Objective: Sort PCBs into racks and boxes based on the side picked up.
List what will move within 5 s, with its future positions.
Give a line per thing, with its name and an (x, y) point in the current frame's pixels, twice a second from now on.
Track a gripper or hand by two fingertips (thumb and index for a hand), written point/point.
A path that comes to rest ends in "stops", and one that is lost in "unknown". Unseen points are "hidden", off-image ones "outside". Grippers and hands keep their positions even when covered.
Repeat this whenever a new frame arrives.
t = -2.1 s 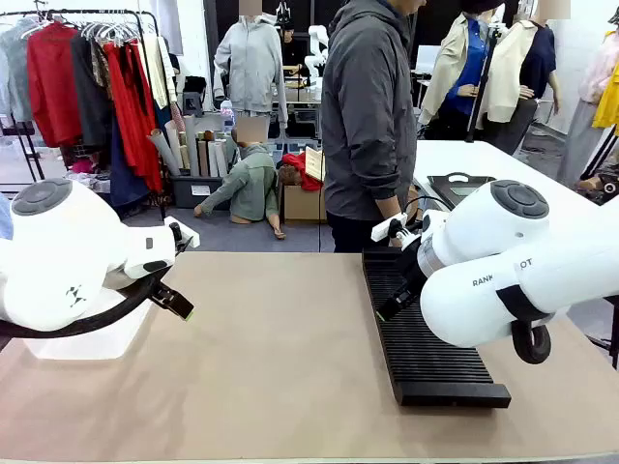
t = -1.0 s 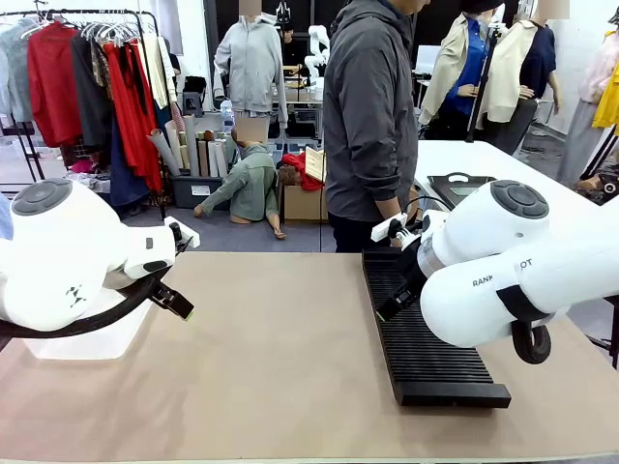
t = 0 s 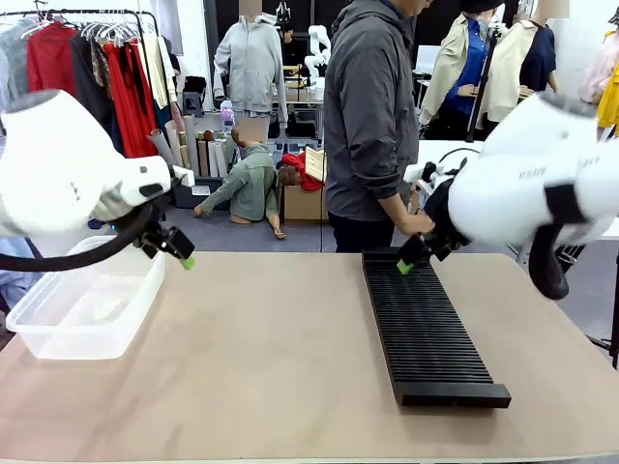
black tray: (475, 198) (471, 196) (466, 193) (424, 196) (368, 204) (303, 221) (284, 228) (285, 230) (286, 231) (285, 231) (280, 230)
green circuit board: hidden hidden (469, 197) (416, 202) (345, 209) (276, 223) (257, 230) (262, 230) (267, 218) (262, 216) (258, 220)
green circuit board: hidden hidden (456, 184) (428, 191) (383, 203) (324, 221) (307, 227) (308, 229) (310, 230) (308, 229) (304, 229)
hand on the left: (434, 224)/(437, 234) (454, 215)/(453, 224) (473, 205)/(469, 214) (396, 204)/(391, 213) (302, 201)/(300, 212) (235, 207)/(225, 216) (241, 213)/(218, 220) (267, 219)/(246, 224) (268, 207)/(253, 212) (269, 202)/(250, 208) (266, 205)/(245, 211)
hand on the right: (418, 200)/(415, 212) (426, 184)/(428, 189) (434, 168)/(442, 166) (431, 176)/(440, 177) (414, 191)/(425, 196) (358, 211)/(368, 220) (340, 218)/(352, 226) (341, 217)/(353, 227) (342, 218)/(354, 229) (340, 217)/(352, 228) (336, 215)/(347, 226)
robot's left gripper: (190, 266)/(157, 255) (173, 220)/(149, 230) (102, 157)/(97, 190) (79, 149)/(82, 187) (78, 152)/(80, 188) (78, 152)/(81, 188) (78, 152)/(81, 188) (78, 152)/(81, 188) (78, 152)/(81, 188) (78, 152)/(81, 188) (85, 160)/(88, 198)
robot's right gripper: (436, 258)/(401, 268) (443, 233)/(417, 218) (483, 216)/(487, 182) (507, 216)/(523, 179) stops

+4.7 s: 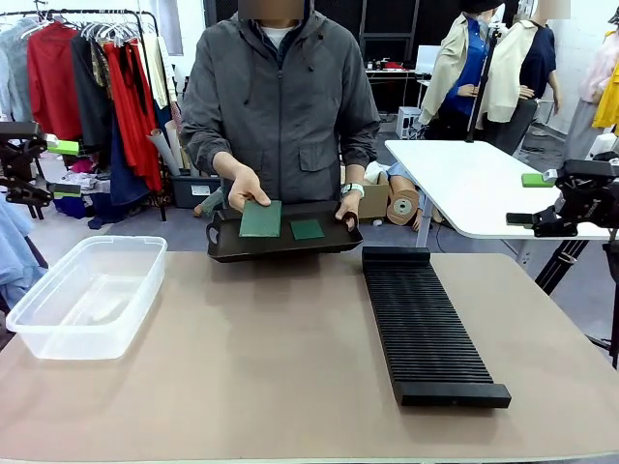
green circuit board: (260, 218) (257, 221) (253, 224) (249, 228) (246, 230) (243, 233) stops
hand on the left: (268, 203)/(248, 210) (265, 206)/(244, 212) (261, 209)/(240, 214) (257, 211)/(235, 217) (255, 214)/(233, 219) (252, 217)/(229, 221) (253, 219)/(230, 221) (254, 221)/(231, 222) (254, 221)/(231, 222) (254, 221)/(231, 222) (249, 217)/(230, 221)
robot's left gripper: (79, 152)/(81, 189) (99, 174)/(103, 213) (138, 200)/(141, 237) (167, 203)/(172, 239) (191, 209)/(196, 243) (215, 218)/(219, 250) (230, 221)/(234, 251) (240, 223)/(243, 245) (248, 230)/(249, 237) (248, 234)/(248, 235) (248, 235)/(248, 236)

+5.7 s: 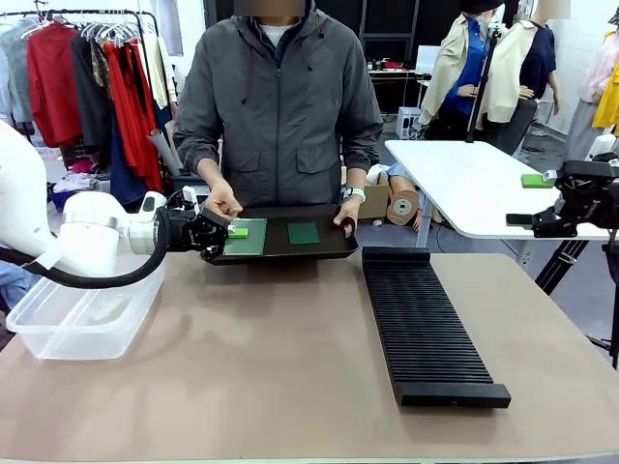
green circuit board: (245, 237) (245, 237) (245, 237) (237, 224) (182, 230) (126, 236) (103, 257) (102, 272) (109, 281) (114, 290) (118, 301)
hand on the left: (241, 210)/(229, 218) (219, 217)/(210, 225) (220, 213)/(210, 222) (215, 210)/(205, 222) (216, 217)/(207, 226) (217, 225)/(209, 229) (222, 226)/(214, 230) (227, 225)/(218, 230) stops
hand on the right: (337, 222)/(348, 232) (336, 220)/(347, 231) (337, 218)/(348, 228) (335, 219)/(346, 229) (338, 222)/(349, 231) (341, 224)/(352, 234) (344, 225)/(356, 234) (346, 225)/(357, 234) (348, 225)/(358, 234) stops
robot's left gripper: (248, 235)/(248, 235) (248, 235)/(248, 235) (248, 235)/(248, 236) (239, 222)/(240, 223) (191, 225)/(191, 226) (133, 230)/(133, 231) (102, 257)/(101, 257) (107, 268)/(107, 268) (114, 283)/(113, 283) (118, 289)/(117, 289) (127, 284)/(112, 292)

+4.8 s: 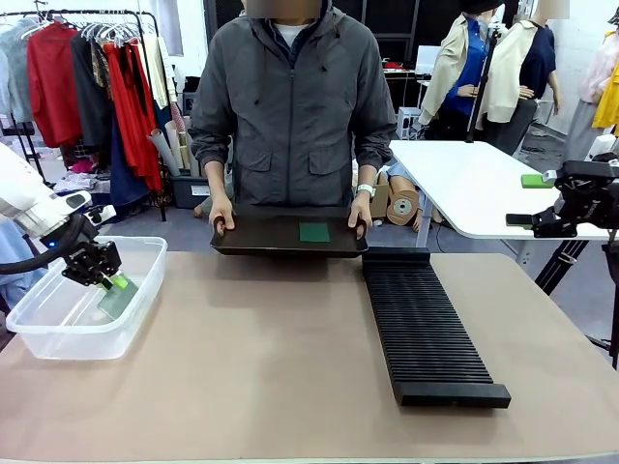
green circuit board: (117, 296) (116, 308) stops
green circuit board: (314, 232) (315, 232) (315, 232) (315, 230) (317, 233) (315, 226) (314, 220) (301, 216) (285, 213) stops
hand on the right: (351, 225)/(360, 235) (354, 221)/(362, 233) (344, 213)/(361, 218) (300, 216)/(333, 225) (308, 220)/(335, 228) (310, 211)/(327, 218) (312, 202)/(320, 209) (299, 197)/(308, 203) (283, 194)/(295, 197) (279, 192)/(292, 195) (279, 190)/(291, 194)
robot's left gripper: (124, 287)/(115, 292) (128, 273)/(104, 285) (123, 253)/(92, 266) (124, 256)/(92, 269) (126, 252)/(95, 266) (120, 188)/(109, 220) (103, 155)/(113, 195) (105, 158)/(116, 197) (104, 158)/(115, 197) (105, 158)/(116, 198) (122, 172)/(134, 208)

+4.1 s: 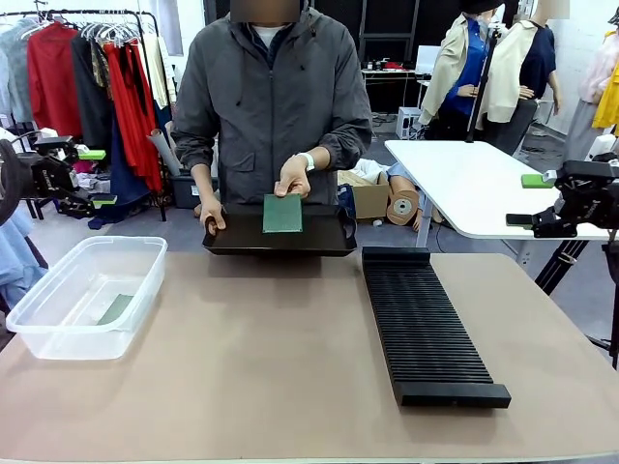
green circuit board: (282, 213) (282, 211) (282, 210) (279, 213) (278, 221) (276, 222) (271, 223) stops
hand on the right: (280, 193)/(292, 196) (279, 191)/(292, 195) (279, 190)/(291, 193) (277, 191)/(290, 195) (277, 199)/(291, 202) (276, 200)/(288, 204) (271, 201)/(283, 204) stops
robot's left gripper: (104, 158)/(115, 197) (106, 160)/(117, 199) (129, 174)/(141, 209) (172, 183)/(182, 216) (213, 191)/(219, 223) (246, 203)/(250, 235) (268, 210)/(272, 241) (272, 211)/(274, 236) (275, 219)/(276, 229) (274, 223)/(274, 224) (274, 223)/(274, 224)

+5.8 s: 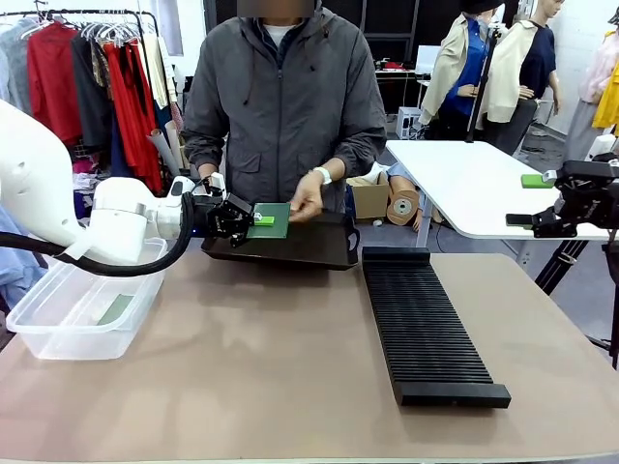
green circuit board: (268, 220) (268, 220) (268, 220) (266, 219) (264, 216) (221, 214) (176, 217) (131, 225) (111, 239) (108, 257) (114, 278)
hand on the right: (293, 207)/(290, 219) (313, 211)/(313, 227) (333, 215)/(335, 234) (345, 219)/(345, 237) (352, 222)/(345, 238) (359, 224)/(351, 239) (363, 224)/(354, 240) stops
robot's left gripper: (274, 223)/(274, 224) (274, 223)/(274, 224) (274, 223)/(274, 224) (274, 223)/(274, 224) (270, 219)/(270, 220) (235, 210)/(235, 210) (180, 218)/(180, 219) (130, 228)/(129, 228) (112, 239)/(111, 239) (111, 261)/(110, 262) (115, 283)/(114, 283)

